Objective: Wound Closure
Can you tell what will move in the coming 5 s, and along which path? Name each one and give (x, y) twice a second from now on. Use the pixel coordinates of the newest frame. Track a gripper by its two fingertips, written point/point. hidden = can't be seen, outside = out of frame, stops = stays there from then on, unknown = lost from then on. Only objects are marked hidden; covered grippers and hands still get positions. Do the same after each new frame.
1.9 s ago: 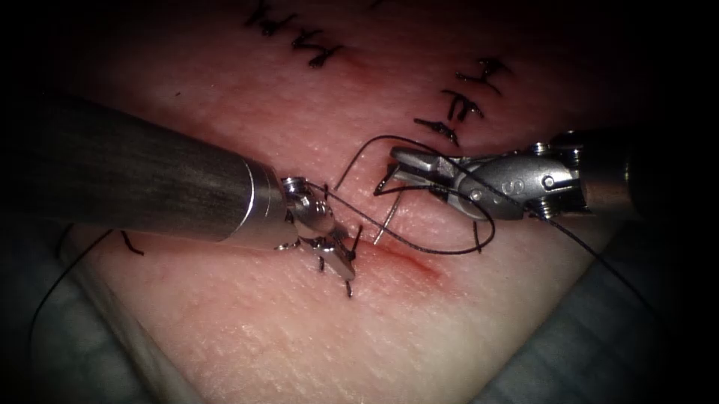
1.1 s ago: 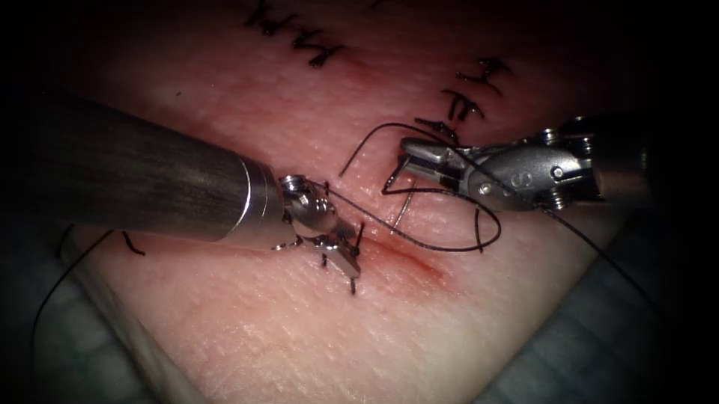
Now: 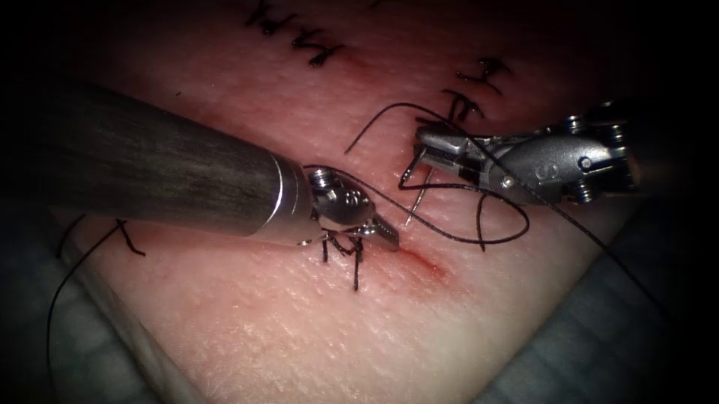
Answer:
curved suture needle: (419, 180) (419, 181) (416, 186) (411, 191) (401, 200) (381, 230) (371, 242) (381, 242) (396, 224) (410, 203) (418, 178)
black suture thread: (411, 213) (405, 211) (397, 209) (387, 208) (377, 216) (372, 240) (369, 253) (373, 259) (380, 249) (388, 236) (390, 213)
left gripper: (397, 249)/(398, 239) (392, 272)/(394, 261) (386, 288)/(389, 279) (382, 299)/(386, 290) (379, 303)/(382, 294) (376, 303)/(379, 294) (373, 304)/(377, 295) (372, 304)/(375, 295) (373, 307)/(376, 298) (374, 312)/(378, 302) (375, 314)/(379, 304)
right gripper: (418, 131)/(416, 148) (417, 135)/(415, 152) (414, 141)/(412, 157) (408, 147)/(406, 163) (400, 160)/(399, 177) (382, 192)/(381, 208) (374, 210)/(372, 226) (388, 217)/(384, 233) (401, 200)/(397, 216) (412, 177)/(408, 193) (410, 153)/(404, 165)

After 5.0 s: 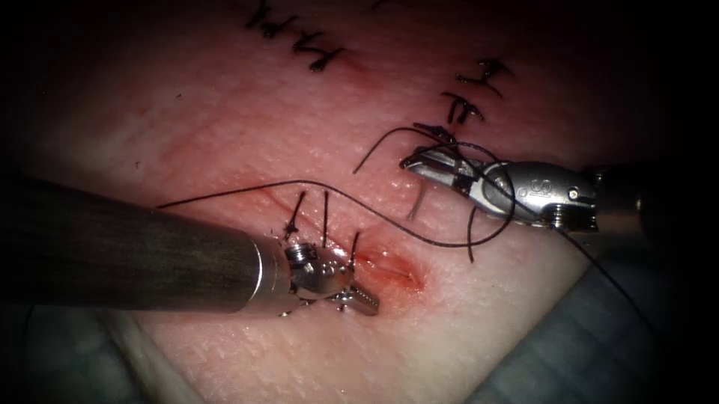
curved suture needle: (418, 178) (386, 184) (366, 188) (365, 189) (364, 189) (363, 189) (362, 191) (366, 195) (388, 187) (386, 178) (383, 179)
black suture thread: (390, 213) (353, 217) (331, 220) (330, 221) (329, 221) (327, 221) (327, 223) (336, 229) (355, 222) (361, 207) (358, 202)
left gripper: (375, 314)/(379, 304) (372, 315)/(375, 305) (369, 315)/(373, 305) (368, 315)/(372, 305) (368, 316)/(371, 306) (367, 316)/(371, 306) (367, 316)/(371, 306) (367, 317)/(370, 307) (364, 318)/(367, 308) (359, 320)/(362, 310) (357, 321)/(360, 311)
right gripper: (410, 153)/(404, 165) (399, 136)/(395, 146) (403, 127)/(400, 138) (430, 131)/(426, 146) (401, 147)/(389, 189) (377, 155)/(362, 212) (364, 155)/(352, 203) (367, 168)/(360, 187) (383, 162)/(377, 177) (372, 152)/(366, 165) (367, 152)/(361, 163)

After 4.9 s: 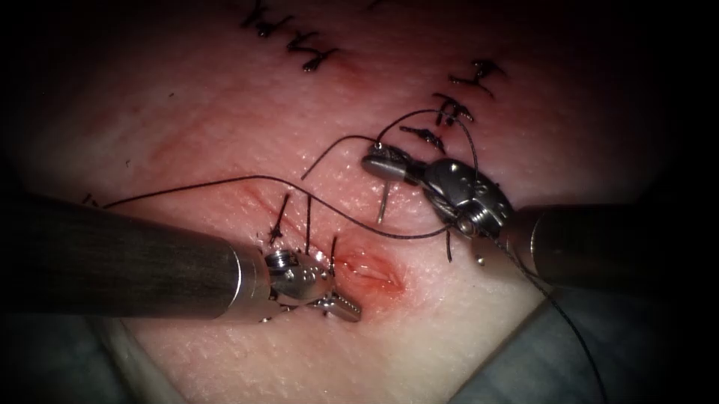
curved suture needle: (384, 178) (376, 181) (370, 191) (367, 198) (369, 195) (375, 189) (385, 180) (393, 170) (396, 166) (389, 183) (376, 212)
black suture thread: (359, 202) (353, 200) (349, 189) (348, 183) (350, 187) (352, 192) (357, 190) (360, 185) stops
right gripper: (370, 151)/(363, 163) (358, 155)/(352, 166) (351, 170)/(346, 179) (350, 181)/(346, 189) (353, 178)/(348, 188) (359, 170)/(353, 183) (371, 156)/(364, 168) (379, 141)/(373, 156) (382, 132)/(376, 145) (374, 148)/(368, 158) (360, 178)/(354, 187)

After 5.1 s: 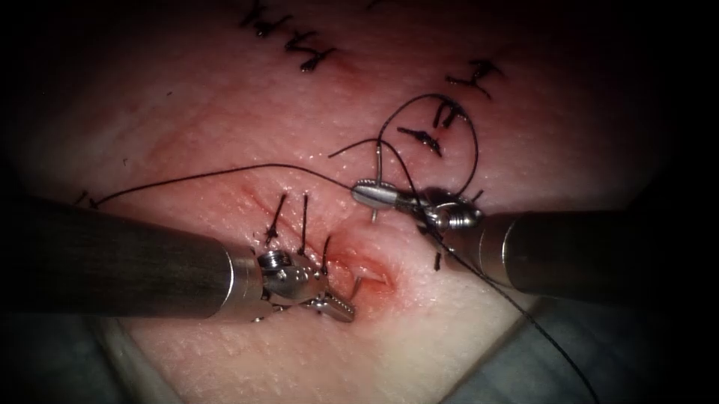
curved suture needle: (373, 218) (369, 231) (379, 226) (379, 227) (373, 234) (363, 244) (355, 254) (360, 254) (366, 249) (372, 244) (375, 244)
black suture thread: (362, 184) (360, 191) (367, 191) (367, 189) (360, 190) (352, 191) (347, 193) (351, 197) (356, 198) (360, 198) (363, 199)
left gripper: (351, 322)/(354, 312) (351, 321)/(354, 311) (353, 319)/(356, 309) (352, 319)/(356, 309) (350, 319)/(354, 309) (347, 320)/(350, 310) (337, 322)/(346, 311) (329, 324)/(345, 306) (330, 322)/(344, 290) (332, 320)/(344, 274) (341, 316)/(352, 271)
right gripper: (357, 184)/(352, 193) (351, 193)/(345, 205) (356, 163)/(346, 190) (372, 154)/(359, 181) (364, 174)/(356, 189) (351, 191)/(346, 200) (343, 200)/(338, 210) (356, 195)/(349, 211) (374, 185)/(365, 210) (392, 175)/(381, 208) (396, 173)/(386, 210)

